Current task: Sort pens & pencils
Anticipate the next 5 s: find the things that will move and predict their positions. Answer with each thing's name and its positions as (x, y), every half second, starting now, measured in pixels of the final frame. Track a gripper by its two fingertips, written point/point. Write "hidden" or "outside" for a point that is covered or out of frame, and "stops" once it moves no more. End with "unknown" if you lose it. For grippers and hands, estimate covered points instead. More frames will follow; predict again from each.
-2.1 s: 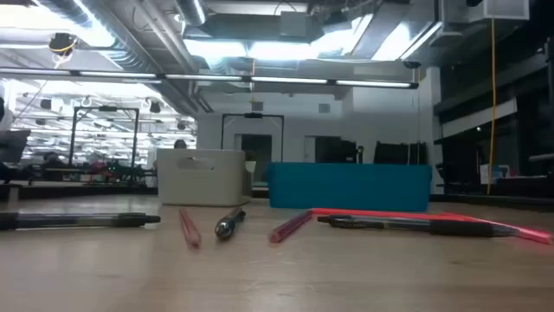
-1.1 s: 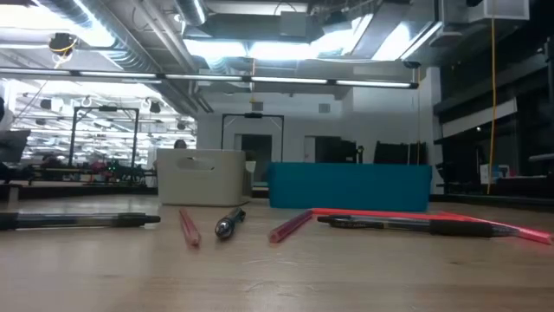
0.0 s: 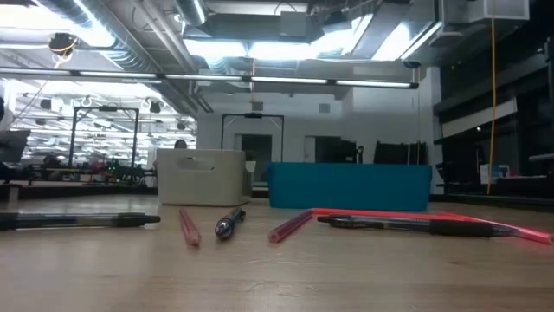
robot's left gripper: outside outside outside outside (142, 53)/(142, 53) (127, 71)/(127, 71) (102, 67)/(102, 67) (95, 91)/(95, 91) (87, 88)/(87, 88) (87, 87)/(87, 87) (81, 85)/(81, 85)
robot's right gripper: outside outside outside (378, 14)/(377, 21) (406, 24)/(406, 28) (433, 85)/(432, 88) (415, 133)/(414, 137) (421, 179)/(420, 182) (451, 225)/(450, 228) (454, 185)/(452, 189) (422, 184)/(420, 185)

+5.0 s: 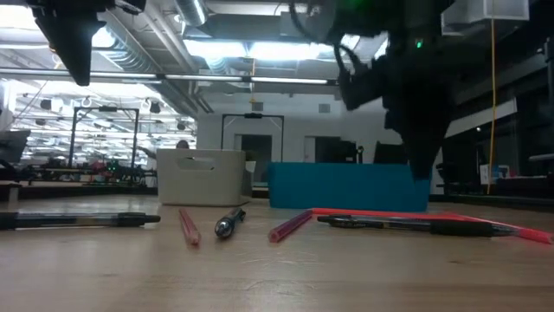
robot's left gripper: (81, 85)/(81, 85) (73, 82)/(73, 82) (73, 82)/(73, 82) (73, 82)/(73, 82) (65, 80)/(65, 80) (58, 78)/(58, 78) stops
robot's right gripper: (422, 184)/(420, 185) (410, 206)/(408, 206) (405, 206)/(403, 206) (385, 204)/(382, 205) (380, 205)/(376, 206) (386, 217)/(383, 217) (384, 217)/(384, 217) (379, 217)/(381, 216) (379, 217)/(381, 217) (379, 217)/(380, 217) (381, 230)/(382, 229)

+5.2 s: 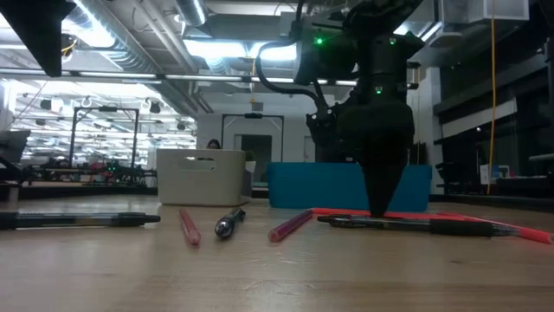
red translucent pencil: (390, 214) (392, 214) (394, 214) (401, 214) (404, 210) (390, 173) (372, 141) (354, 124) (337, 134) (332, 140) hidden
robot's left gripper: (54, 76)/(54, 76) (54, 76)/(54, 76) (54, 76)/(54, 76) (51, 75)/(51, 75) (51, 75)/(51, 75) (51, 75)/(51, 75) (41, 72)/(41, 72) (41, 72)/(41, 72) (39, 71)/(39, 71) (38, 76)/(38, 76) (39, 82)/(39, 82)
robot's right gripper: (381, 231)/(383, 230) (383, 231)/(383, 231) (383, 226)/(383, 225) (394, 220)/(394, 220) (397, 215)/(397, 214) (385, 175)/(385, 175) (367, 121)/(367, 121) (352, 130)/(352, 129) (331, 136)/(331, 136) (341, 165)/(341, 164) (343, 184)/(343, 183)

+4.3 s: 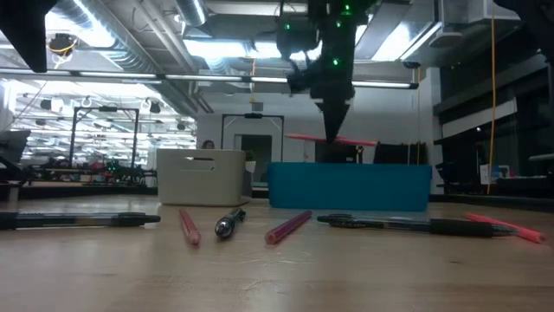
robot's left gripper: (39, 71)/(39, 71) (39, 82)/(39, 82) (39, 82)/(39, 82) (39, 82)/(39, 82) (39, 82)/(39, 82) (39, 82)/(39, 82) (35, 81)/(35, 81) (46, 80)/(46, 80) (67, 77)/(67, 77) (75, 75)/(75, 75) (69, 90)/(69, 90)
robot's right gripper: (331, 146)/(332, 146) (340, 179)/(340, 178) (341, 183)/(342, 182) (342, 181)/(343, 179) (348, 146)/(349, 146) (369, 119)/(368, 123) (401, 102)/(396, 107) (430, 144)/(433, 143) (470, 178)/(479, 171) (468, 179)/(485, 173) (454, 181)/(479, 177)

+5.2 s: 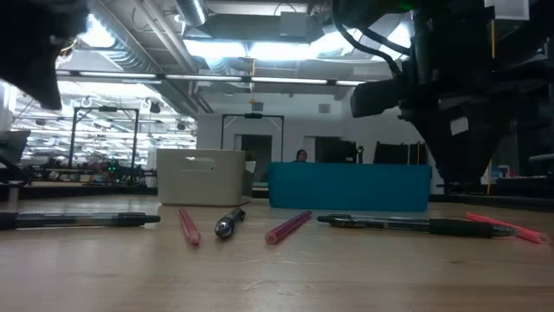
robot's left gripper: (57, 110)/(57, 110) (54, 121)/(54, 121) (54, 120)/(54, 120) (74, 107)/(74, 107) (145, 73)/(145, 73) (197, 58)/(197, 58) (196, 59)/(196, 59) (195, 59)/(195, 59) stops
robot's right gripper: (454, 181)/(479, 177) (463, 176)/(488, 171) (466, 174)/(492, 169) (468, 174)/(495, 170) (458, 202)/(483, 200) (466, 207)/(491, 205) (468, 222)/(494, 220) (480, 231)/(506, 229) (490, 231)/(505, 230) stops

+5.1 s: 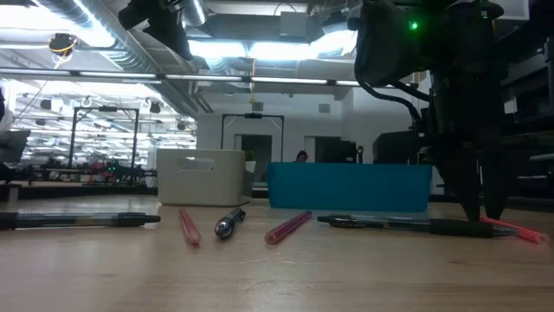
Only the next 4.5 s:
red translucent pencil: (507, 228) (515, 227) (516, 227) (515, 220) (511, 201) (504, 187) (486, 163) (433, 119) (378, 100) (370, 112)
robot's left gripper: (191, 61)/(191, 61) (191, 61)/(191, 61) (191, 62)/(191, 62) (191, 62)/(191, 62) (191, 62)/(191, 62) (190, 62)/(190, 62) (172, 94)/(172, 94) (149, 127)/(149, 127) (141, 130)/(141, 130) (142, 130)/(142, 130)
robot's right gripper: (491, 231)/(505, 230) (494, 226)/(502, 225) (493, 225)/(499, 224) (493, 223)/(496, 223) (489, 207)/(492, 206) (473, 182)/(475, 182) (469, 175)/(471, 175) (407, 110)/(408, 110) (368, 106)/(370, 106) (353, 115)/(355, 115)

